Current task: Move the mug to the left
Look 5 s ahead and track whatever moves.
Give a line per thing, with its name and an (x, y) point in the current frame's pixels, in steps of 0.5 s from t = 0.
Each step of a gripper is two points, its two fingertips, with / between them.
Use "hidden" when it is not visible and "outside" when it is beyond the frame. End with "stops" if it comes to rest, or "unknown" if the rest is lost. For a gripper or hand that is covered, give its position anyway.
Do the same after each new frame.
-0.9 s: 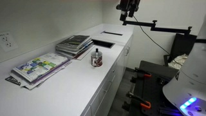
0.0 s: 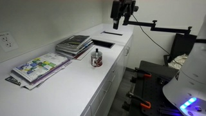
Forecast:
red and white patterned mug: (97, 59) (97, 59) (97, 59) (97, 59) (97, 59) (96, 59) (93, 58) (87, 59) (75, 65) (65, 70) (63, 71)
gripper: (124, 25)/(115, 28) (106, 40)/(94, 43) (94, 49)/(82, 52) (94, 50)/(82, 53) (95, 54)/(84, 56) (93, 56)/(88, 57) (91, 57)/(89, 57) (83, 58)/(81, 58) (66, 65)/(64, 66) (59, 71)/(57, 71) (57, 72)/(55, 73)

